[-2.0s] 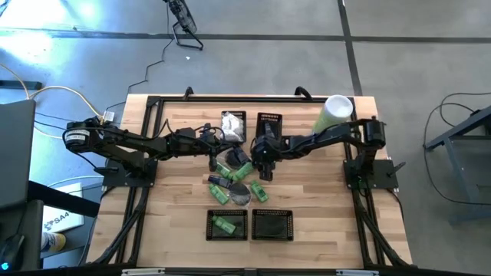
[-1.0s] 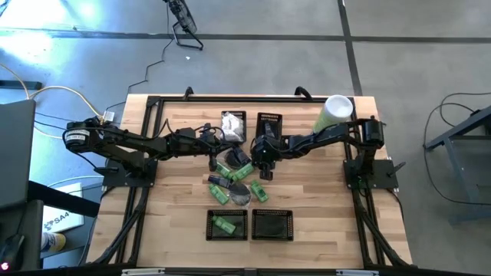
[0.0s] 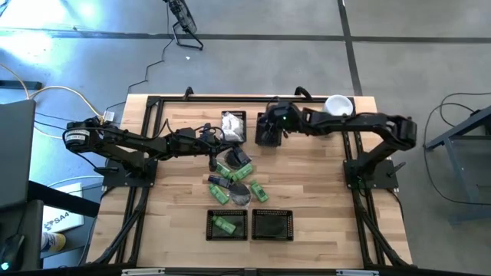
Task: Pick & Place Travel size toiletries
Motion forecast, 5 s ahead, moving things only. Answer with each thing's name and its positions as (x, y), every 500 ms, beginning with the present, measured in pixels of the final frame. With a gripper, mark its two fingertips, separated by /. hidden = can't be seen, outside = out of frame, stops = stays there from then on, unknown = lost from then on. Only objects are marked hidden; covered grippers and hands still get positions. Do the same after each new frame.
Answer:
robot's left gripper: (233, 145)/(233, 145) (233, 145)/(233, 145) (233, 145)/(233, 145) (233, 145)/(233, 145) (232, 146)/(232, 146) (232, 146)/(232, 146) (232, 146)/(232, 147) (232, 146)/(233, 146) (231, 157)/(231, 157) (232, 162)/(232, 162) (231, 166)/(231, 166)
robot's right gripper: (260, 124)/(263, 119) (261, 127)/(263, 122) (261, 126)/(266, 119) (261, 121)/(265, 114) (268, 132)/(269, 129) (264, 148)/(264, 148) (267, 145)/(267, 145) (273, 141)/(273, 141) (270, 141)/(270, 141) (268, 145)/(268, 145) (267, 151)/(267, 151)

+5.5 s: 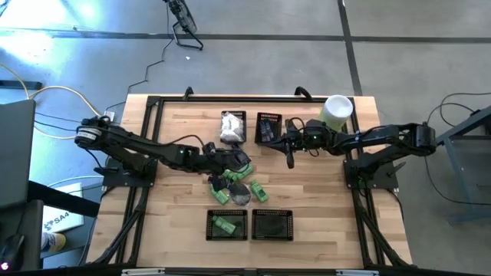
robot's left gripper: (229, 167)/(229, 167) (229, 168)/(229, 168) (229, 159)/(229, 164) (236, 154)/(236, 165) (231, 157)/(229, 168) (235, 165)/(232, 176) (234, 169)/(231, 179) stops
robot's right gripper: (267, 145)/(267, 145) (278, 128)/(278, 128) stops

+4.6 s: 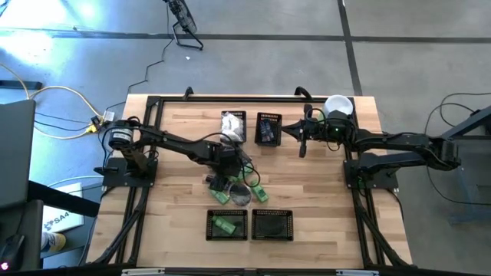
small green bottle: (227, 173) (227, 173) (228, 174) (228, 174) (228, 174) (228, 174) (228, 173) (227, 172) (227, 171) (232, 178) (236, 200)
robot's left gripper: (232, 169)/(229, 179) (232, 169)/(229, 180) (231, 170)/(229, 180) (231, 171)/(229, 179) (230, 173)/(229, 178) (230, 173)/(229, 178) (236, 171)/(235, 176) (238, 168)/(237, 172) (239, 167)/(238, 171) (246, 169)/(247, 174) (249, 194)/(250, 198)

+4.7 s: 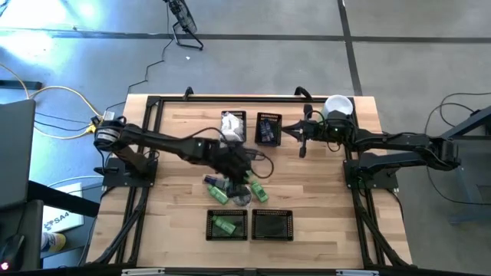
small green bottle: (236, 182) (236, 212) (238, 224) (239, 227) (239, 228) (240, 229) (240, 229) hidden hidden hidden hidden
robot's left gripper: (249, 178)/(249, 182) (250, 201)/(251, 205) (252, 212)/(254, 217) (250, 215)/(252, 220) (251, 214)/(253, 220) (258, 205)/(260, 211) (262, 212)/(262, 212) (263, 223)/(263, 223) (256, 233)/(256, 233) (251, 239)/(251, 239) (248, 231)/(248, 231)

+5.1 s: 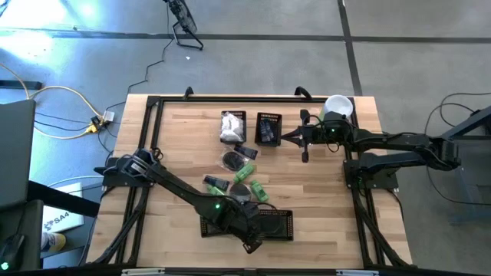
robot's left gripper: (253, 228)/(253, 228) (241, 221)/(241, 221) (237, 217)/(238, 219) (238, 213)/(245, 227) (240, 217)/(246, 231) (239, 220)/(246, 234) (238, 221)/(244, 233) (239, 225)/(242, 231) (234, 221)/(237, 227) (221, 220)/(224, 227) (217, 221)/(220, 227)

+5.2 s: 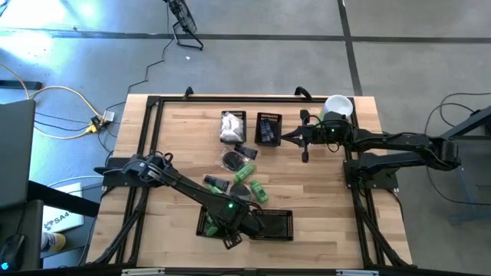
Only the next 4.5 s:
robot's left gripper: (217, 221)/(220, 227) (212, 218)/(215, 225) (213, 213)/(218, 224) (227, 193)/(231, 203) (244, 167)/(244, 167) (261, 165)/(261, 165) (255, 158)/(255, 158) (248, 152)/(248, 152) (234, 153)/(234, 153) (228, 145)/(228, 145)

